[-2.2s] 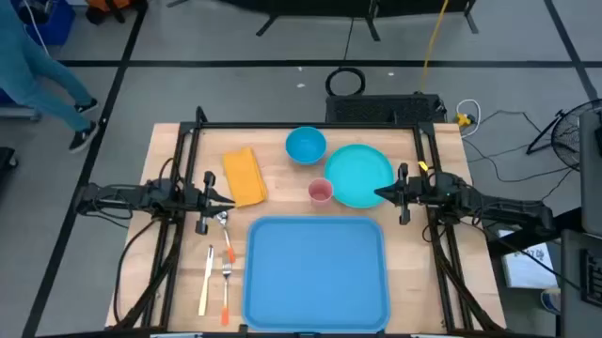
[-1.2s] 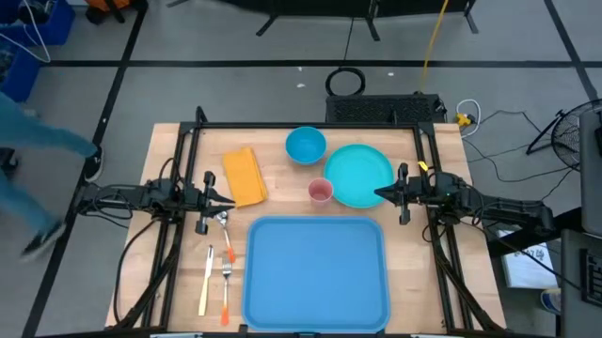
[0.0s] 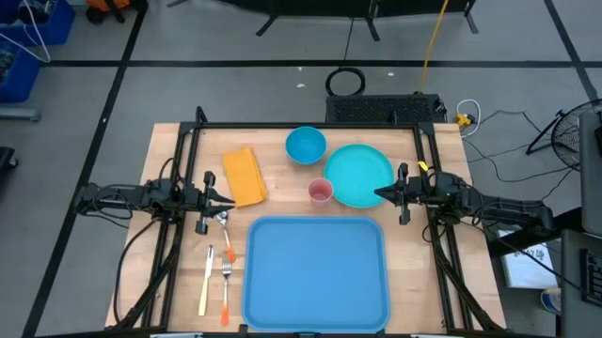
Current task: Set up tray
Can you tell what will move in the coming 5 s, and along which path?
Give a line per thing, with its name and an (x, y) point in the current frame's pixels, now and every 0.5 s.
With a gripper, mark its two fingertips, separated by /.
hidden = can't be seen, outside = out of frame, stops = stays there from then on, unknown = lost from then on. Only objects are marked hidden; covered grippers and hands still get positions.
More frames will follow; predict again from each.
robot's left gripper: (235, 203)/(235, 207) (235, 203)/(235, 207) (235, 203)/(235, 207) (234, 200)/(233, 205) (233, 199)/(232, 203) (233, 190)/(234, 194) stops
robot's right gripper: (374, 194)/(374, 194) (374, 194)/(374, 194) (374, 194)/(374, 194) (374, 194)/(374, 194) (375, 191)/(375, 191) (386, 156)/(388, 154) (382, 141)/(392, 134) (376, 145)/(385, 139) (371, 152)/(378, 146) (372, 158)/(379, 153) (377, 155)/(377, 155)

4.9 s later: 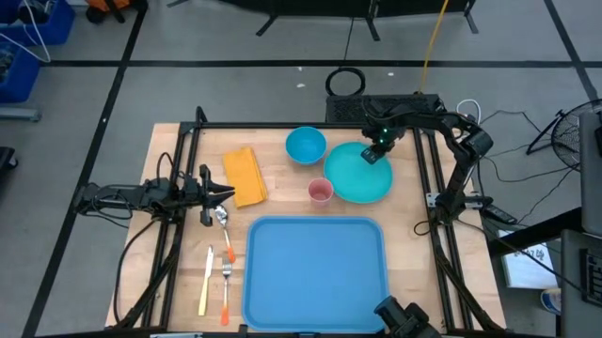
teal plate: (358, 173) (366, 166) (369, 162) (356, 177) (349, 237) (350, 259) (350, 272) stops
robot's right gripper: (375, 156)/(377, 155) (382, 150)/(382, 150) (395, 138)/(395, 138) (377, 147)/(377, 147) (359, 202)/(359, 201) (350, 226)/(350, 226) (351, 233)/(351, 233) (350, 233)/(350, 229) (354, 232)/(354, 225) (351, 204)/(351, 203) (362, 202)/(362, 202)

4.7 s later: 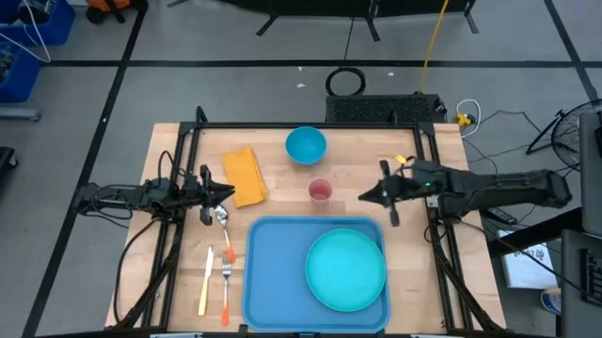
blue bowl: (306, 146) (306, 146) (306, 146) (306, 146) (306, 146) (306, 146) (306, 146) (306, 145) (310, 143) (317, 162) (334, 243)
robot's left gripper: (235, 188)/(235, 192) (234, 180)/(235, 183) (245, 165)/(247, 168) (282, 129)/(283, 132) (298, 114)/(303, 127) (300, 119)/(305, 138) (299, 123)/(304, 141) (300, 129)/(301, 132) (305, 116)/(305, 116) (318, 146)/(318, 146) (343, 219)/(343, 219)
robot's right gripper: (359, 197)/(359, 197) (365, 198)/(365, 198) (369, 196)/(369, 196) stops

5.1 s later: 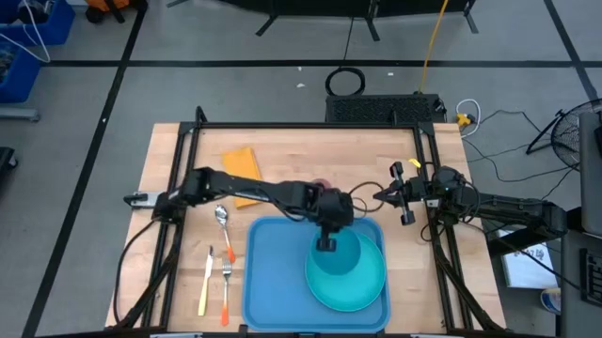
blue bowl: (336, 251) (341, 262) (344, 269) stops
robot's left gripper: (343, 226)/(343, 227) (348, 241)/(348, 241) (348, 247)/(348, 247) (349, 249)/(349, 251) (349, 248)/(348, 253) (352, 243)/(349, 256) (341, 219)/(336, 234) (299, 188)/(299, 189) (245, 178)/(245, 178) (238, 181)/(238, 181) (239, 184)/(239, 184)

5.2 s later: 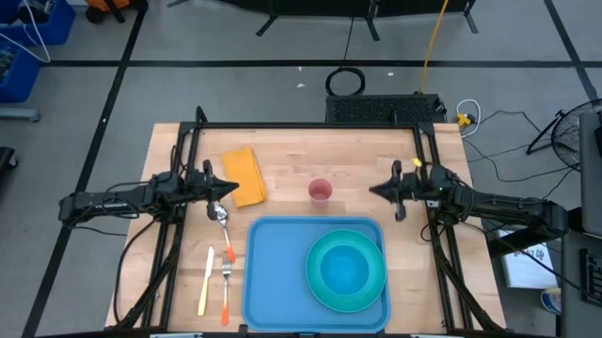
pink cup: (321, 192) (321, 192) (321, 192) (321, 192) (321, 192) (321, 192) (318, 183) (304, 191) (298, 221) (296, 238) (299, 241)
robot's right gripper: (369, 192)/(369, 191) (351, 169)/(351, 169) (316, 168)/(316, 163) (312, 189)/(310, 174) (320, 187)/(319, 172) (320, 187)/(320, 179) (315, 173)/(316, 173) (303, 177)/(303, 177) (291, 221)/(291, 221) (292, 227)/(292, 227) (297, 231)/(297, 231)

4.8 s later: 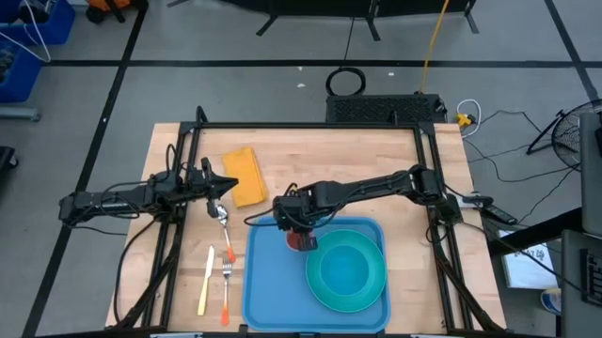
robot's left gripper: (238, 180)/(239, 182) (238, 180)/(239, 182) (238, 180)/(239, 182) (238, 180)/(239, 182) (238, 180)/(239, 182) (238, 179)/(239, 181) (231, 161)/(231, 161) (238, 153)/(241, 158) (226, 141)/(236, 155) (219, 149)/(227, 162) (229, 153)/(235, 164)
robot's right gripper: (295, 228)/(295, 228) (297, 233)/(297, 233) (292, 233)/(292, 233) (293, 235)/(292, 230) (299, 228)/(297, 218) (335, 200)/(334, 199) (357, 174)/(357, 174) (357, 179)/(357, 178) (358, 183)/(358, 183) stops

